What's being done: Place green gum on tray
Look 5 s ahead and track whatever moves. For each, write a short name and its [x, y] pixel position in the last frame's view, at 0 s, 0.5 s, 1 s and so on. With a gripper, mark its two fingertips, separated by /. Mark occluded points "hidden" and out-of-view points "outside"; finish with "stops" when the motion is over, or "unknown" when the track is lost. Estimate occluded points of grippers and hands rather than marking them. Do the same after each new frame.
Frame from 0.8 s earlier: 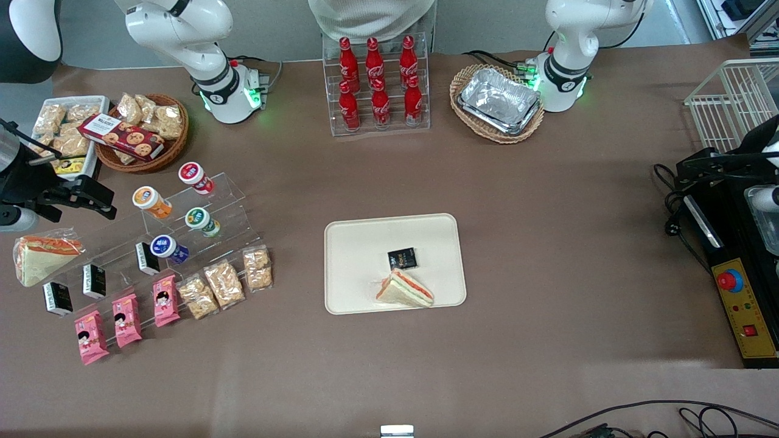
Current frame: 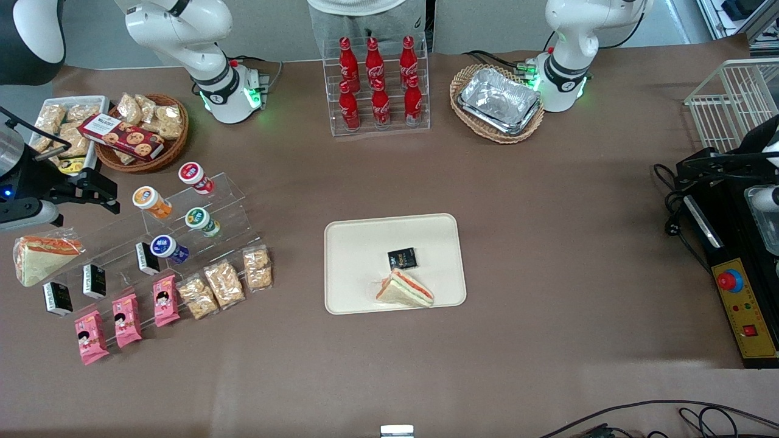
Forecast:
green-lidded gum bottle: [202, 221] [202, 221] [202, 221] [202, 221] [202, 221] [202, 221] [204, 221] [197, 221] [178, 216] [153, 197] [167, 178]
gripper: [67, 220]/[118, 209] [95, 226]/[141, 211] [130, 221]/[170, 209] [157, 222]/[193, 212] [171, 222]/[205, 214] [183, 221]/[216, 213] [192, 222]/[214, 217] [192, 223]/[212, 218] [167, 219]/[189, 213] [127, 193]/[153, 187] [156, 173]/[183, 169]

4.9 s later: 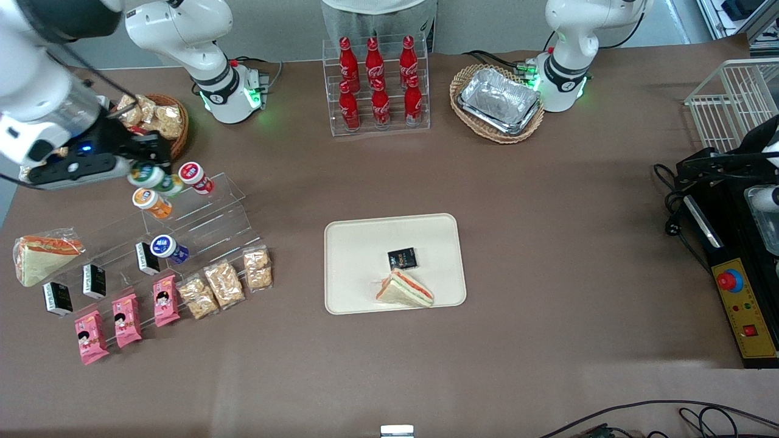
green-lidded gum bottle: [153, 178] [251, 182] [322, 206] [342, 228] [349, 239] stops
gripper: [144, 176]/[171, 171] [245, 158]/[271, 159] [313, 198]/[335, 203] [333, 222]/[352, 227] [344, 233]/[362, 239] [342, 235]/[362, 242] [337, 234]/[365, 244] [326, 227]/[357, 236] [302, 195]/[340, 203] [222, 160]/[268, 159] [99, 186]/[147, 178]

